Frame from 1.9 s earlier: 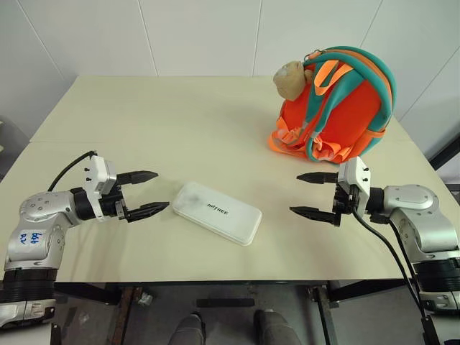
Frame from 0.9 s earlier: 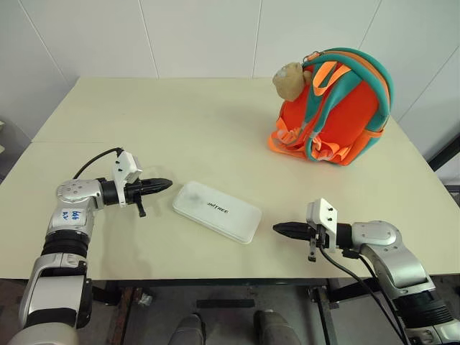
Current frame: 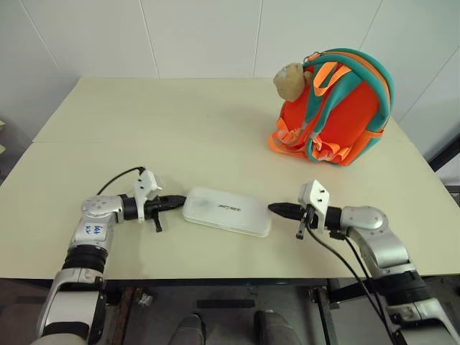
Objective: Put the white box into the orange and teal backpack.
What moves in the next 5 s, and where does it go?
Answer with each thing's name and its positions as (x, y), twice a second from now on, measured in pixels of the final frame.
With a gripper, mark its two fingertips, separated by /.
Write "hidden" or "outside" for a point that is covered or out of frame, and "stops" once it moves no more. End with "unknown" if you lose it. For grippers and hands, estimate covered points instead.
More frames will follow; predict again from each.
white box: (227, 212) (247, 216) (245, 216) (244, 215) (249, 212) (252, 211) (252, 211) (253, 211) (249, 210) (250, 210) (244, 193)
left gripper: (186, 198)/(186, 201) (202, 212)/(202, 215) (200, 210)/(200, 213) (200, 207)/(200, 210) (205, 209)/(205, 211) (202, 208)/(203, 209) (190, 208)/(194, 206) (199, 213)/(206, 208) (211, 215)/(220, 206) (221, 215)/(227, 210) (215, 200)/(221, 196)
right gripper: (268, 206)/(268, 208) (285, 197)/(285, 200) (287, 210)/(287, 213) (288, 216)/(288, 219) (291, 208)/(291, 210) (295, 201)/(294, 209) (303, 196)/(296, 216) (297, 205)/(289, 228) (291, 208)/(283, 232) (293, 212)/(285, 238) (313, 188)/(300, 211)

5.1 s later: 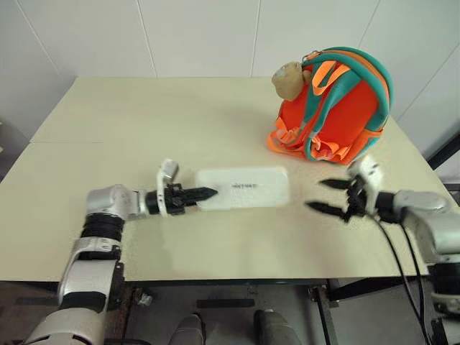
white box: (242, 188) (216, 199) (206, 193) (185, 180) (172, 169) (160, 158) (185, 155) (214, 162) hidden hidden hidden
orange and teal backpack: (334, 107) (333, 105) (328, 101) (300, 110) (296, 139) (292, 169) (295, 176) (293, 175) (290, 173) (287, 172) (285, 171)
beige plush zipper charm: (289, 80) (287, 79) (281, 77) (244, 93) (240, 130) (236, 167) (241, 178) (233, 181) (227, 177) (229, 173) (231, 169)
left gripper: (213, 196)/(218, 192) (188, 209)/(192, 206) (180, 206)/(184, 202) (162, 196)/(165, 191) (149, 188)/(152, 183) (137, 179)/(138, 175) (153, 173)/(157, 173) (178, 157)/(182, 175) (247, 160)/(249, 175) (236, 153)/(236, 178) (226, 146)/(223, 181)
right gripper: (318, 182)/(304, 203) (328, 114)/(303, 126) (303, 105)/(281, 115) (257, 119)/(252, 121) (267, 164)/(263, 166) (277, 209)/(274, 212) (276, 218)/(273, 222) (271, 217)/(268, 221) (267, 215)/(264, 218) (266, 213)/(263, 217) (266, 212)/(263, 215)

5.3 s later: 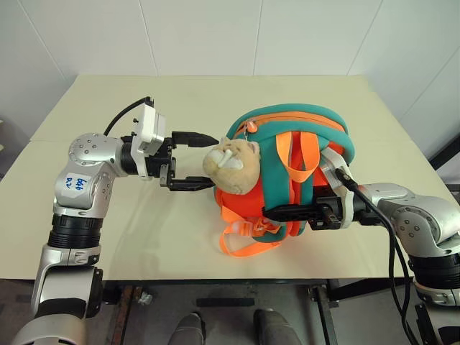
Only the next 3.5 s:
beige plush zipper charm: (232, 166) (238, 169) (241, 177) (239, 177) (235, 178) (184, 157) (196, 187) (202, 198)
left gripper: (219, 142)/(216, 183) (217, 143)/(217, 185) (214, 148)/(217, 190) (225, 152)/(230, 193) (237, 156)/(244, 196) (180, 142)/(187, 167) (190, 175)/(199, 197) (193, 190)/(201, 219)
right gripper: (265, 211)/(262, 213) (266, 211)/(263, 214) (266, 212)/(263, 215) (265, 212)/(262, 215) (264, 211)/(261, 214) (263, 212)/(260, 215) (262, 211)/(259, 214) (291, 188)/(281, 208)

